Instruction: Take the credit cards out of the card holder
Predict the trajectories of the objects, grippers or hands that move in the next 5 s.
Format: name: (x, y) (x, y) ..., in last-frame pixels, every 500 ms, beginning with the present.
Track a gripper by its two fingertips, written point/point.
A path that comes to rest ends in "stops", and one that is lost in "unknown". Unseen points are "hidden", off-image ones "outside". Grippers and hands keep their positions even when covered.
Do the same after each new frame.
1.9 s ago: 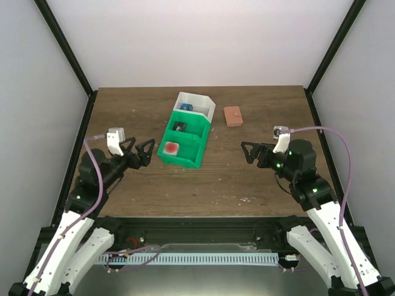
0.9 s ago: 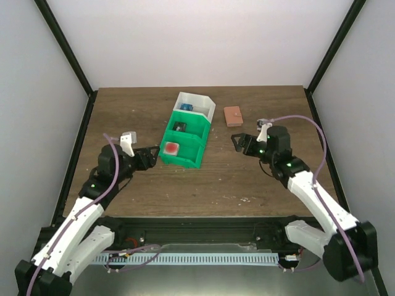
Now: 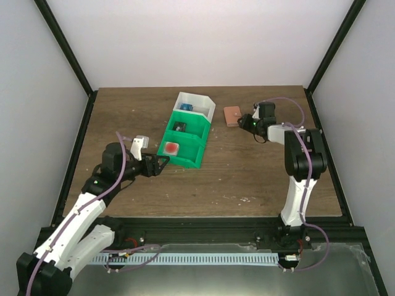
pink card holder: (233, 116) (232, 116) (231, 121) (230, 144) (224, 163) (217, 182) (212, 189) (207, 188) (201, 189) stops
robot's left gripper: (157, 156)/(169, 158) (158, 156)/(170, 159) (165, 161)/(175, 165) (175, 164)/(183, 166) (182, 169)/(188, 168) (181, 175)/(186, 172) (180, 180)/(186, 177) (181, 190)/(187, 187) (180, 191)/(185, 188) (180, 191)/(183, 189) (186, 189)/(186, 189)
robot's right gripper: (239, 120)/(245, 123) (237, 119)/(242, 121) (238, 124)/(239, 124) (238, 145)/(239, 145) (229, 163)/(229, 163) (225, 178)/(226, 178) (219, 188)/(222, 189) (211, 181)/(218, 180) (208, 187)/(216, 186) (199, 198)/(205, 195) (195, 186)/(202, 184)

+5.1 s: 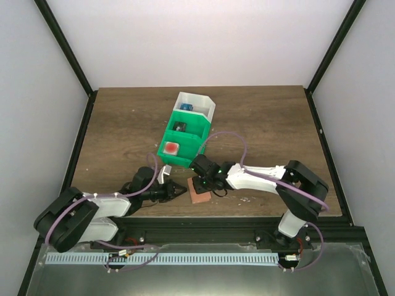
robot's left gripper: (187, 190)/(187, 190) (191, 190)/(191, 190) (193, 192)/(193, 192) (193, 192)/(193, 192) (193, 192)/(193, 192) (193, 192)/(193, 192) (193, 192)/(193, 192) (193, 192)/(193, 192) (191, 191)/(195, 188) (181, 180)/(189, 178) (182, 189)/(188, 187)
robot's right gripper: (195, 186)/(202, 184) (196, 186)/(203, 184) (198, 186)/(206, 184) (201, 186)/(207, 184) (204, 184)/(207, 183) (202, 186)/(205, 184) (201, 187)/(206, 185) (207, 184)/(207, 184) (209, 181)/(209, 181) (201, 178)/(201, 178) (228, 179)/(228, 179)

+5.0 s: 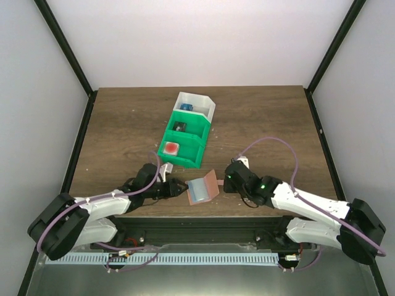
robot's left gripper: (182, 189)/(188, 187) (184, 190)/(190, 188) (187, 190)/(191, 188) (187, 190)/(191, 188) (188, 193)/(192, 191) (194, 191)/(196, 191) (194, 192)/(198, 190) (195, 190)/(200, 188) (199, 192)/(203, 190) (207, 191)/(211, 189) (213, 190)/(218, 188)
robot's right gripper: (228, 179)/(228, 179) (235, 188)/(237, 188) (211, 172)/(218, 172) (212, 186)/(216, 186) (216, 191)/(220, 191) (209, 188)/(216, 188) (209, 188)/(211, 188) (209, 189)/(211, 189) (209, 190)/(211, 190) (211, 188)/(216, 188) (219, 183)/(223, 183)

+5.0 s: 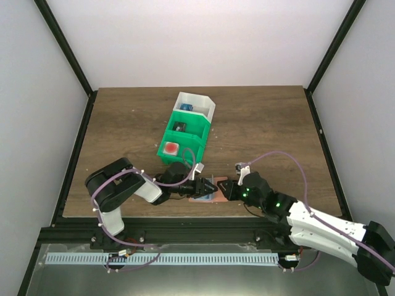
green and white sorting bins: (186, 130) (186, 130) (186, 130) (186, 130) (186, 130) (186, 130) (186, 130) (186, 130) (183, 131) (179, 131) (178, 131)
robot's left gripper: (213, 191)/(217, 189) (215, 185)/(220, 183) (208, 170)/(213, 168) (194, 188)/(194, 188) (194, 192)/(194, 192) (193, 185)/(197, 184) (202, 145)/(209, 144) (194, 156)/(201, 156) (179, 160)/(186, 159) (158, 158)/(164, 156) (171, 156)/(174, 155)
robot's right gripper: (218, 183)/(222, 183) (210, 188)/(214, 187) (211, 197)/(215, 196) (210, 194)/(215, 194) (209, 191)/(213, 191) (205, 189)/(209, 190) (207, 189)/(211, 190) stops

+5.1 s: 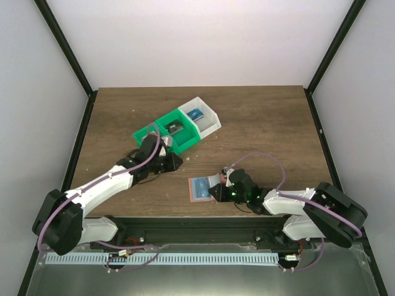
blue credit card: (201, 188) (201, 188) (200, 188) (199, 189) (199, 191) (206, 191) (209, 192) stops
robot's left gripper: (180, 162)/(182, 161) (187, 184)/(191, 183) (189, 184)/(194, 182) (191, 184)/(197, 182) (197, 185)/(202, 183) (210, 185)/(215, 183) (202, 186)/(208, 184) (200, 189)/(205, 187) (204, 191)/(208, 190) (204, 191)/(204, 191) (202, 192)/(205, 191)
robot's right gripper: (209, 190)/(212, 190) (206, 189)/(210, 189) (207, 189)/(207, 189) (205, 190)/(205, 190) (202, 194)/(204, 194) (212, 190)/(215, 190) (214, 188)/(218, 188) (214, 192)/(217, 192) stops

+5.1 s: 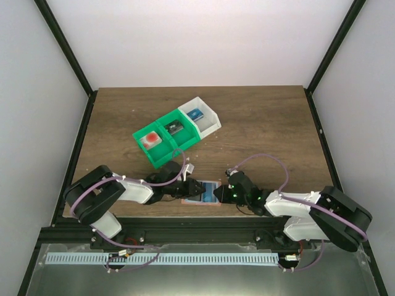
blue credit card: (209, 192) (209, 192) (209, 192) (207, 192) (202, 188) (196, 173) (202, 161) (206, 161) stops
robot's left gripper: (202, 191)/(205, 190) (201, 190)/(205, 189) (202, 190)/(206, 189) (204, 192)/(204, 191) (199, 190)/(199, 190) (194, 171)/(194, 171) (200, 159)/(200, 159) (205, 164)/(205, 164) (204, 165)/(204, 165) stops
robot's right gripper: (214, 192)/(217, 192) (212, 189)/(215, 189) (213, 191)/(215, 191) (212, 191)/(214, 192) (212, 191)/(214, 192) (214, 191)/(218, 192) (207, 165)/(212, 167) (212, 159)/(218, 164) (209, 158)/(214, 163) (204, 160)/(208, 163) (206, 161)/(207, 161)

